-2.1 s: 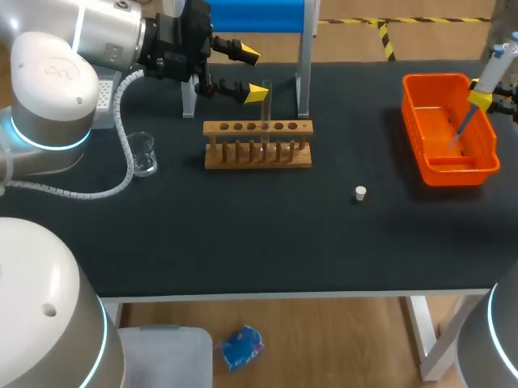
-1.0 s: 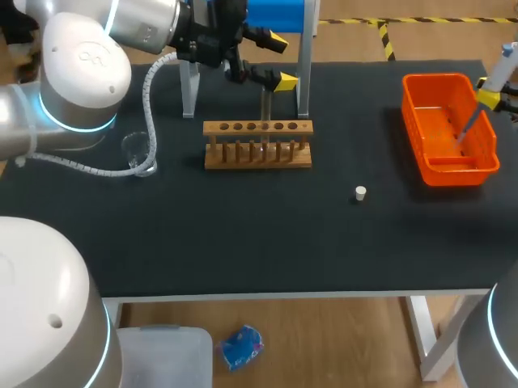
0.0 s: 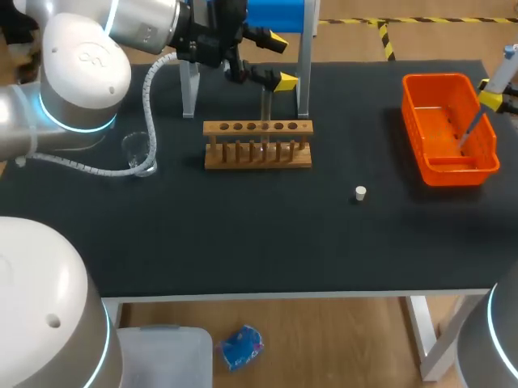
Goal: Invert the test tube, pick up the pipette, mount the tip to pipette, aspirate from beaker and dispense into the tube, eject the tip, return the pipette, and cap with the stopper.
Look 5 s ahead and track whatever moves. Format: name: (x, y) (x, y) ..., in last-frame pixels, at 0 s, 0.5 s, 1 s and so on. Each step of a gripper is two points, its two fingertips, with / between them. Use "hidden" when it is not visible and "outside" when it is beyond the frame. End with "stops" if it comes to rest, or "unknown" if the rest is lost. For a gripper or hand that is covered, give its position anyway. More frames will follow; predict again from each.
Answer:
robot's left gripper: (288, 48)/(297, 80) (319, 27)/(327, 61) (382, 11)/(385, 46) (391, 11)/(394, 45) (391, 11)/(394, 45) (391, 10)/(394, 44) outside/(444, 32) (478, 1)/(480, 32) (480, 0)/(481, 31) (497, 16)/(497, 28) (513, 21)/(513, 21)

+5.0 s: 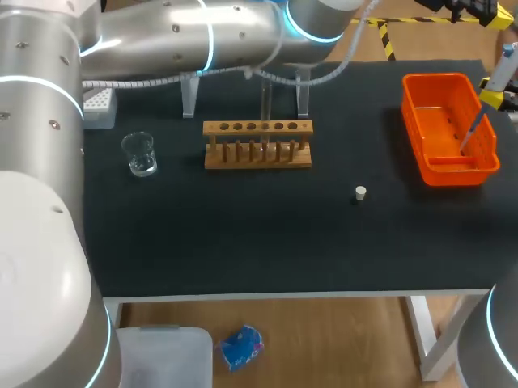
clear pipette tip: (465, 141) (465, 141) (465, 141) (465, 141) (465, 141) (465, 142) (465, 143) (449, 154) (439, 160) (443, 160) (438, 161)
robot's left gripper: (513, 21)/(513, 21) (509, 29)/(509, 29) (515, 32)/(515, 32) outside (515, 39)/(515, 39) (516, 43)/(516, 43) (516, 45)/(516, 45) (515, 47)/(515, 47) (514, 49)/(514, 49) (511, 40)/(511, 40) (510, 37)/(510, 45)

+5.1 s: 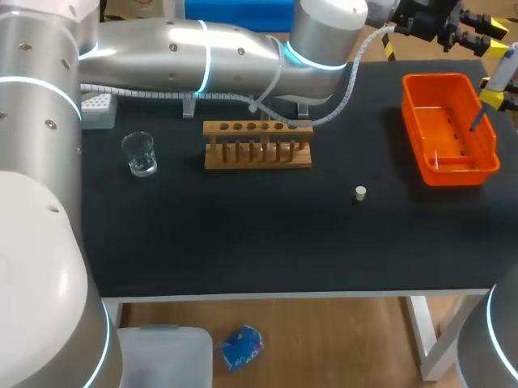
grey and blue pipette: (499, 80) (499, 80) (499, 80) (499, 80) (499, 80) (499, 80) (499, 80) (499, 80) (499, 80) (498, 80) (456, 85)
robot's left gripper: (510, 35)/(510, 47) (502, 29)/(503, 59) (458, 40)/(459, 73) (435, 51)/(438, 87) (375, 59)/(381, 96) (337, 88)/(339, 123) (333, 90)/(338, 125) (315, 98)/(322, 131) (297, 107)/(306, 141) stops
robot's right gripper: (479, 92)/(478, 83) (479, 92)/(478, 83) (479, 92)/(478, 83) (479, 92)/(478, 83) (478, 92)/(478, 83) (479, 92)/(478, 83) (479, 92)/(478, 83) (479, 92)/(478, 83) (479, 92)/(478, 83) (478, 92)/(477, 83) (437, 103)/(434, 94)

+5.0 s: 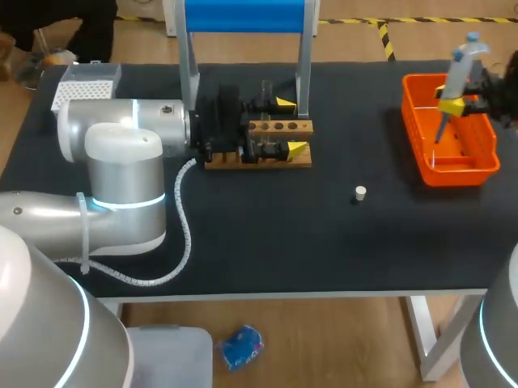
grey and blue pipette: (456, 85) (396, 119) (353, 138) (328, 137) (310, 134) (299, 133) stops
robot's left gripper: (297, 110)/(306, 143) (296, 110)/(306, 143) (296, 110)/(305, 143) (296, 109)/(305, 143) (296, 109)/(305, 143) (296, 110)/(305, 143) (296, 110)/(306, 143) (299, 120)/(302, 131) stops
robot's right gripper: (437, 103)/(434, 94) (375, 138)/(373, 129) (333, 157)/(331, 148) (311, 156)/(309, 147) (290, 154)/(288, 145) (282, 152)/(281, 143) (280, 151)/(279, 142) (277, 150)/(276, 141) (279, 156)/(277, 133) (318, 148)/(318, 115) (346, 106)/(353, 73)

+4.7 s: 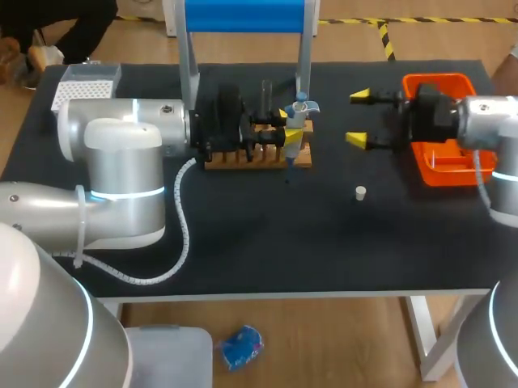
grey and blue pipette: (295, 132) (295, 132) (295, 132) (295, 132) (295, 132) (267, 112) (239, 93) (214, 76) (195, 65) (186, 50) (192, 37)
robot's left gripper: (300, 121)/(302, 130) (300, 121)/(302, 130) (300, 121)/(302, 130) (300, 121)/(302, 130) (300, 121)/(302, 130) (295, 118)/(298, 127) (254, 83)/(258, 92) (208, 55)/(212, 63) (187, 45)/(191, 53) (181, 37)/(185, 44) (194, 23)/(201, 29)
robot's right gripper: (343, 135)/(346, 101) (330, 82)/(340, 50) (297, 50)/(311, 19) (277, 42)/(292, 12) stops

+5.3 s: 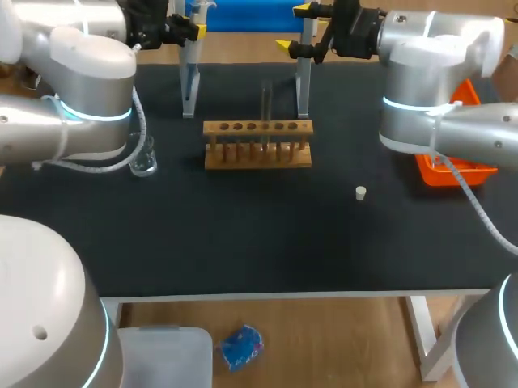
robot's left gripper: (196, 23)/(204, 27) (198, 18)/(207, 21) (196, 12)/(205, 15) (195, 10)/(205, 13) (194, 12)/(204, 14) (193, 9)/(202, 11) (198, 15)/(208, 17) (202, 19)/(211, 21) (196, 20)/(220, 25) (193, 12)/(227, 19) outside/(229, 7)

